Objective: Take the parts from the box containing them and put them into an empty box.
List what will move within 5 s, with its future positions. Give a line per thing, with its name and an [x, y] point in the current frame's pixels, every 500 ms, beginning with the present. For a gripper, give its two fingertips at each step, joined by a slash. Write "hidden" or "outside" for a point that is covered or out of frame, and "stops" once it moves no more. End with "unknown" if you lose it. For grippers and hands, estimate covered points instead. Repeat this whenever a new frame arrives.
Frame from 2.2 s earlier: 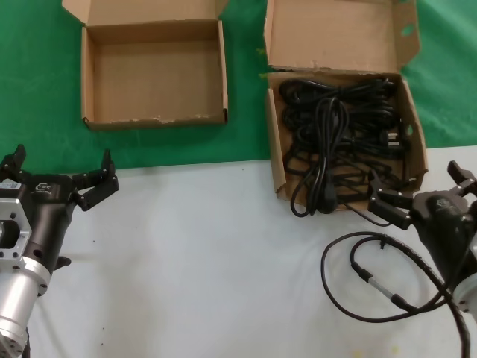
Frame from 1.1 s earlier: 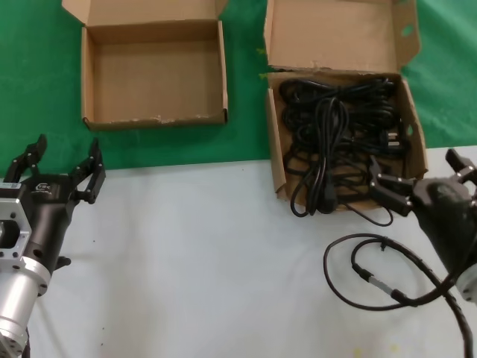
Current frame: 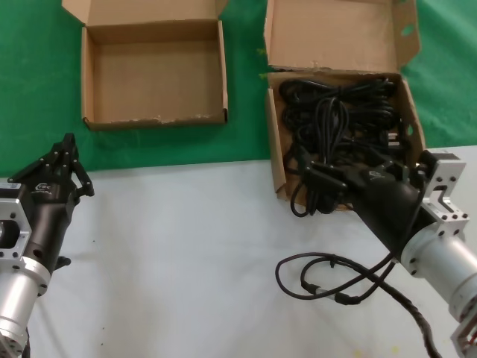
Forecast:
bundled black power cord: [323, 156] [323, 156] [323, 156] [322, 137] [320, 112] [319, 88] [262, 71] [207, 60] [185, 60] [176, 67] [174, 69]
robot's right gripper: [303, 152]/[370, 151] [308, 160]/[367, 160] [314, 163]/[353, 162] [319, 161]/[337, 161] [327, 154]/[335, 154] [331, 102]/[339, 98] [273, 80]/[278, 71] [221, 76]/[223, 67] [191, 59]/[192, 50] [179, 52]/[179, 40] [207, 30]/outside

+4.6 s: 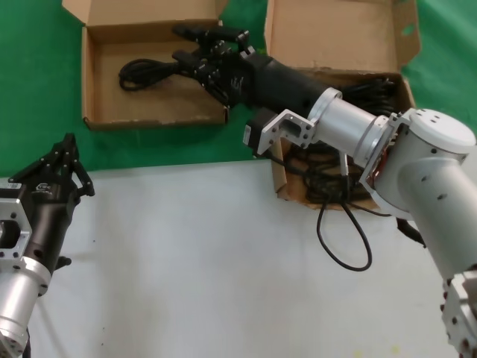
robot's left gripper: [67, 135]/[72, 136] [67, 135]/[72, 136] [67, 135]/[72, 136] [62, 136]/[76, 137] [48, 139]/[87, 140] [33, 144]/[98, 146] [23, 149]/[104, 151] stops
robot's right gripper: [179, 53]/[179, 38] [219, 25]/outside [259, 32]/outside [275, 74]/[339, 4] [298, 107]/[365, 50] [321, 133]/[392, 90] [345, 155]/[419, 127] [368, 171]/[445, 157] stops

